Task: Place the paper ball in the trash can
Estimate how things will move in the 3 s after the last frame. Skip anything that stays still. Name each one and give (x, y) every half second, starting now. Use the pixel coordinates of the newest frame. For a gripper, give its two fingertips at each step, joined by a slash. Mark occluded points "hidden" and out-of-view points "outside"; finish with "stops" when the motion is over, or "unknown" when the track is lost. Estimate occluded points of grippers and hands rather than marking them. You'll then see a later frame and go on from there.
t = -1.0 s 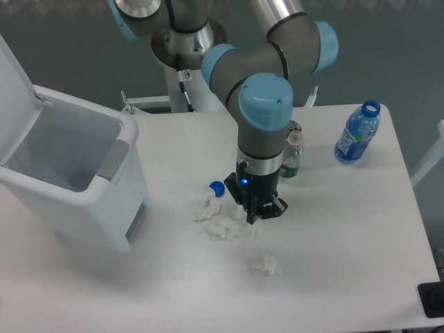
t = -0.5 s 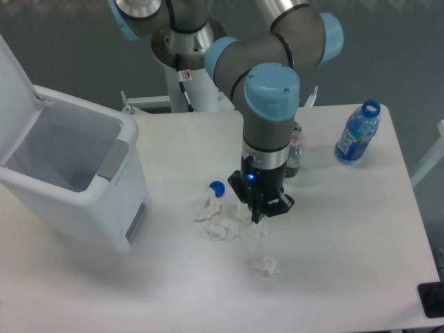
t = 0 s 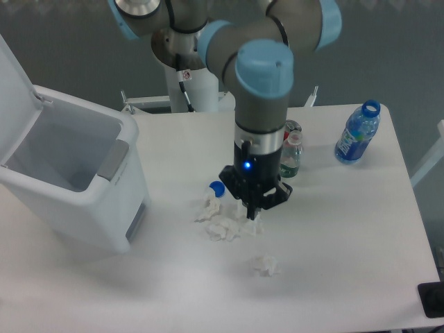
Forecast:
crumpled white paper ball: (250, 228) (206, 199) (139, 158) (79, 144) (46, 137) hidden hidden
gripper: (256, 216)/(256, 216) (209, 184)/(209, 184) (144, 140)/(144, 140) (70, 120)/(70, 120) (49, 123)/(45, 121) (59, 125)/(33, 112) (110, 132)/(63, 112)

